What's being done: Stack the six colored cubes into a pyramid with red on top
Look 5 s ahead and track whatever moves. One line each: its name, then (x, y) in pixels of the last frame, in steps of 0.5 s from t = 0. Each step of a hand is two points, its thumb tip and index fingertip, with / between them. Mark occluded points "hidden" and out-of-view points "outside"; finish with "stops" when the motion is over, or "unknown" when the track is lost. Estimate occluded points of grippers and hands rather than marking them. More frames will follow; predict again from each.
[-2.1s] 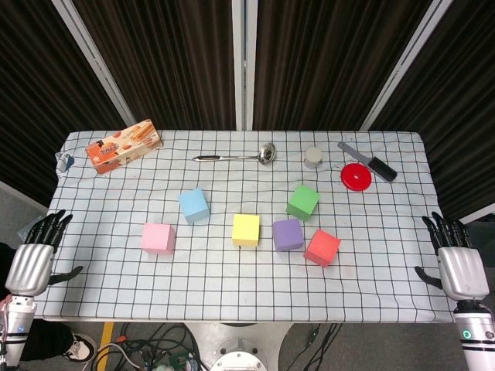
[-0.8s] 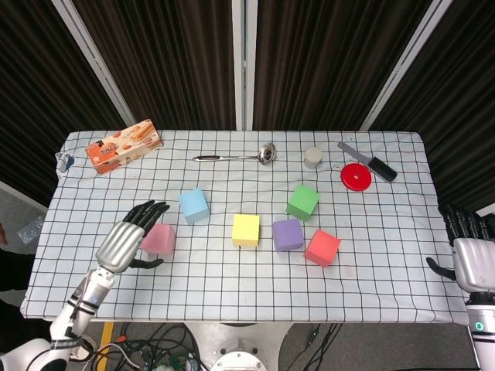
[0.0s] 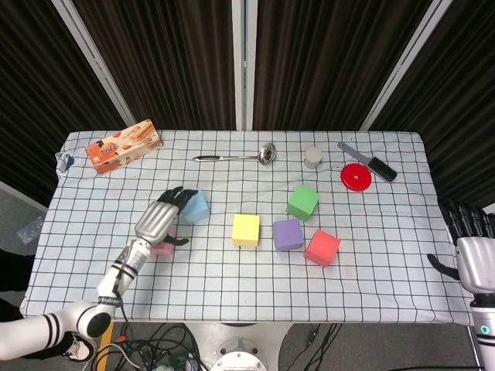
light blue cube: (194, 206) (194, 206) (196, 204) (209, 222) (213, 230) (216, 230) (218, 230) (219, 231) (221, 231) stops
left robot hand: (188, 240)/(197, 192) (195, 226)/(200, 179) (195, 217)/(194, 170) (207, 236)/(213, 186) (210, 244)/(221, 196) (212, 244)/(224, 196) (214, 243)/(226, 196) (216, 244)/(228, 197) (218, 244)/(230, 198) stops
right robot hand: (428, 255)/(440, 202) (431, 253)/(442, 202) (430, 250)/(439, 199) (432, 246)/(443, 197) (434, 246)/(445, 198) (433, 247)/(443, 199) stops

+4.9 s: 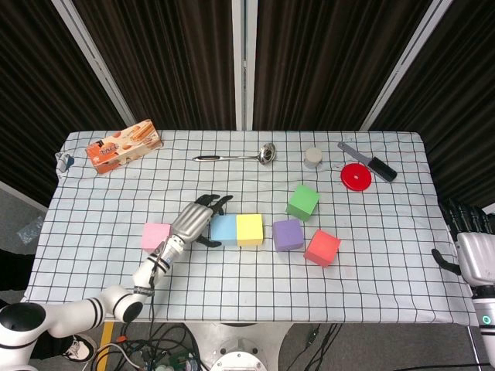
purple cube: (288, 235) (288, 235) (288, 235) (288, 235) (288, 235) (288, 235) (285, 229) (277, 227) stops
left robot hand: (220, 243)/(233, 197) (220, 244)/(232, 199) (220, 250)/(234, 203) (150, 235)/(157, 185) (86, 247)/(78, 195) (82, 253)/(72, 202) (80, 255)/(70, 204) (79, 257)/(68, 206) stops
right robot hand: (433, 250)/(441, 202) (433, 250)/(441, 203) (433, 250)/(440, 203) (388, 238)/(381, 186) (313, 243)/(288, 198) (297, 252)/(271, 213) (290, 241)/(268, 205) (282, 239)/(261, 202) (278, 240)/(258, 204) stops

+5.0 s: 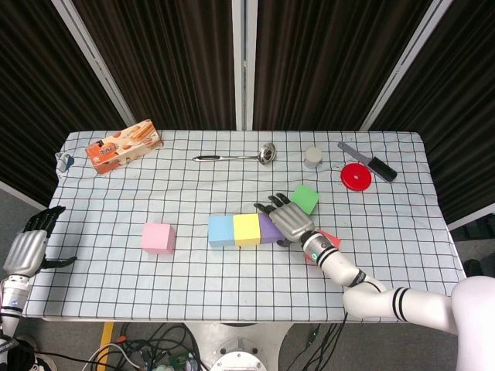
green cube: (302, 202) (302, 202) (302, 202) (302, 202) (302, 202) (302, 202) (303, 202) (302, 196) (284, 198) (264, 219) (262, 219)
left robot hand: (76, 258)/(65, 208) (79, 258)/(69, 207) (94, 257)/(88, 205) (101, 261)/(98, 210) (96, 261)/(91, 209) (90, 262)/(84, 212) (90, 263)/(84, 212) (92, 262)/(87, 211) (96, 260)/(91, 209) (95, 261)/(89, 209) (94, 261)/(87, 210)
right robot hand: (278, 242)/(254, 205) (278, 242)/(253, 203) (307, 220)/(288, 175) (320, 216)/(306, 172) (308, 211)/(304, 164) (301, 214)/(302, 168) (303, 216)/(306, 171) (304, 209)/(304, 162) (291, 212)/(274, 162) (275, 230)/(246, 187) (271, 231)/(244, 188)

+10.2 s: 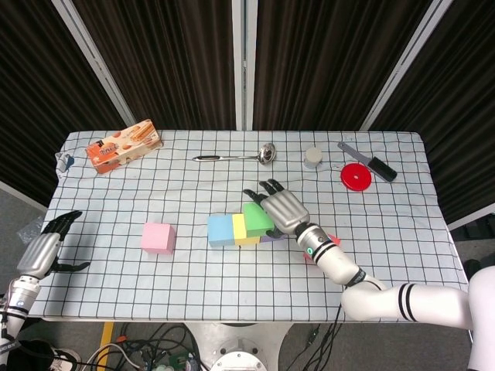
pink cube: (158, 239) (158, 239) (158, 239) (158, 239) (158, 239) (159, 233) (165, 224) (188, 224) (201, 227) (209, 222) (217, 222)
left robot hand: (89, 263)/(81, 212) (94, 263)/(86, 212) (115, 267)/(111, 214) (141, 269)/(144, 218) (149, 257)/(151, 209) (152, 246)/(151, 199) (160, 237)/(156, 189) (183, 237)/(183, 187) (197, 239)/(196, 189) (205, 236)/(201, 186) (214, 235)/(209, 185)
right robot hand: (267, 232)/(243, 191) (271, 235)/(246, 191) (283, 225)/(261, 175) (312, 212)/(300, 156) (329, 208)/(323, 150) (339, 204)/(336, 146) (351, 200)/(354, 141) (360, 200)/(366, 140) (364, 201)/(370, 140) (365, 202)/(371, 142) (368, 203)/(375, 144)

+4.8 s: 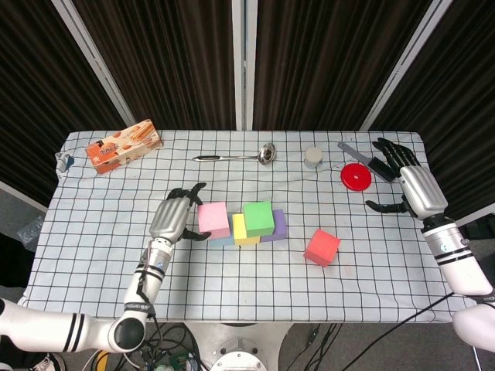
pink cube: (213, 221) (222, 223) (224, 223) (227, 222) (230, 223) stops
left robot hand: (210, 233)/(206, 184) (219, 236)/(214, 187) (221, 236)/(215, 187) (223, 235)/(218, 187) (227, 236)/(222, 188) (227, 236)/(223, 188) (228, 236)/(224, 188) (229, 238)/(225, 189) stops
right robot hand: (367, 202)/(373, 143) (370, 204)/(378, 145) (375, 203)/(384, 145) (377, 203)/(387, 145) (379, 203)/(389, 145) (381, 204)/(391, 146) (381, 205)/(392, 147) stops

